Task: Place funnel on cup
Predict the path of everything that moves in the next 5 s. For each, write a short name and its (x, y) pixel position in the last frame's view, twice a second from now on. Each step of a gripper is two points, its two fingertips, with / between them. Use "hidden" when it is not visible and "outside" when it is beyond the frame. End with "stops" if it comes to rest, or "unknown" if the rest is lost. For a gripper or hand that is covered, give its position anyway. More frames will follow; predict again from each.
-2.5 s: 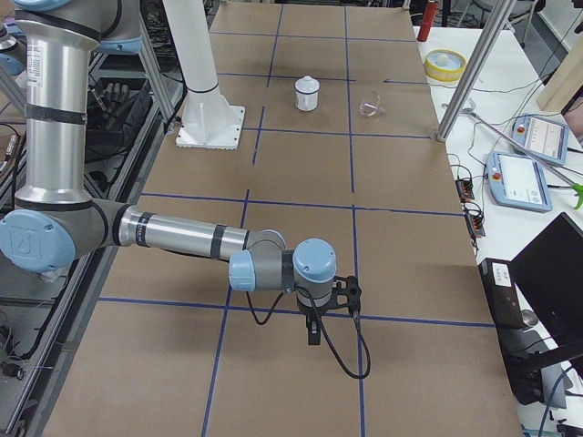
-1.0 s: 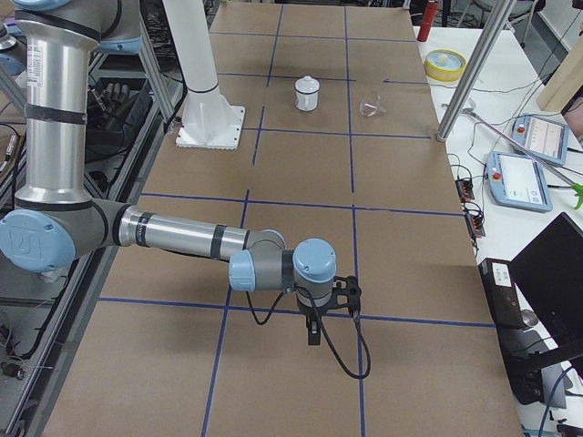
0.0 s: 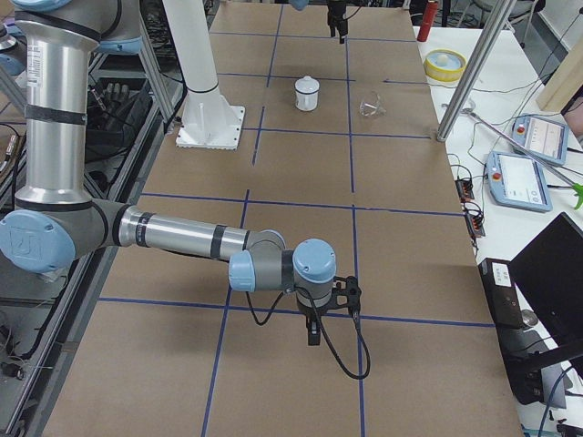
white cup lid with knob: (307, 84) (307, 84) (307, 84) (307, 84) (305, 74) (302, 64) (299, 60) (292, 75) (289, 82) stops
robot's left gripper: (333, 42)/(341, 49) (317, 64)/(327, 72) (305, 77)/(316, 85) (303, 81)/(312, 88) (305, 80)/(309, 83) (305, 58)/(309, 61) (292, 62)/(295, 65) (287, 78)/(291, 81) (288, 81)/(291, 84) (287, 74)/(294, 81) (299, 58)/(310, 63)

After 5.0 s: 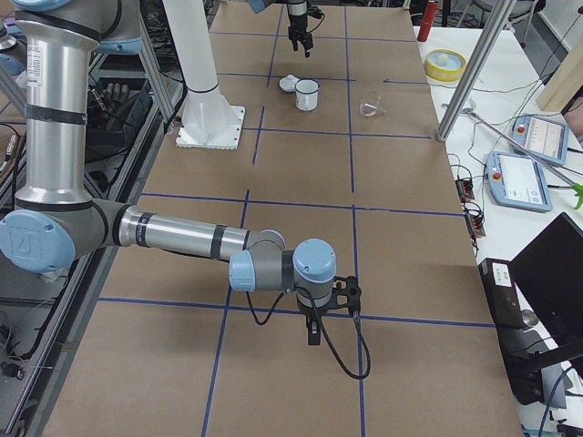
clear funnel: (371, 106) (371, 106) (371, 106) (371, 106) (371, 106) (371, 106) (370, 105) (369, 105) (358, 86) (341, 76) (323, 71)
robot's left gripper: (297, 58)/(308, 63) (319, 69)/(335, 69) (347, 86)/(365, 81) (370, 96)/(388, 86) (372, 99)/(389, 89) (372, 101)/(388, 91) (373, 104)/(385, 97) (379, 101)/(380, 101) (375, 86)/(376, 85) (344, 75)/(345, 75) (328, 72)/(329, 73)

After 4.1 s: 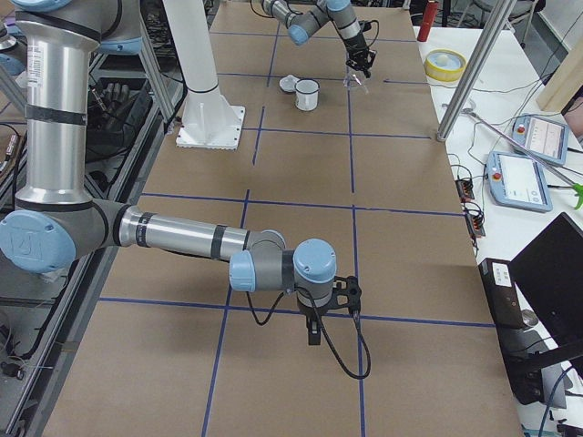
clear funnel: (354, 80) (336, 75) (318, 70) (307, 70) (304, 74) (305, 76) (306, 79) stops
robot's left gripper: (367, 82)/(369, 82) (337, 74)/(338, 74) (326, 73)/(327, 73) (318, 78)/(319, 78) (314, 83)/(315, 84) (312, 88)/(313, 88) (311, 93)/(311, 94) (311, 96)/(312, 96) (309, 93)/(315, 99) (318, 73)/(327, 83) (339, 34)/(343, 44)

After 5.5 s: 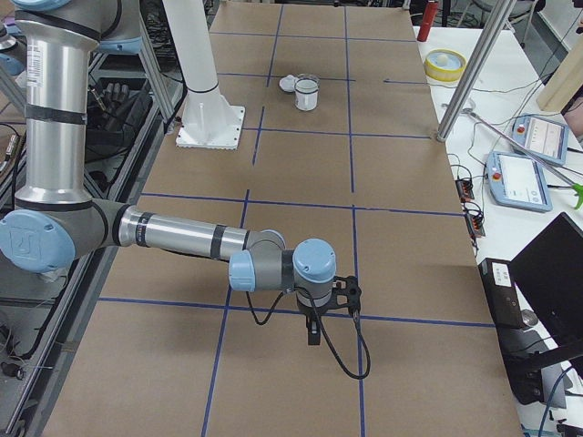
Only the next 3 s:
robot's left gripper: (335, 4)/(334, 13) outside/(318, 6) outside/(316, 5) outside outside stops

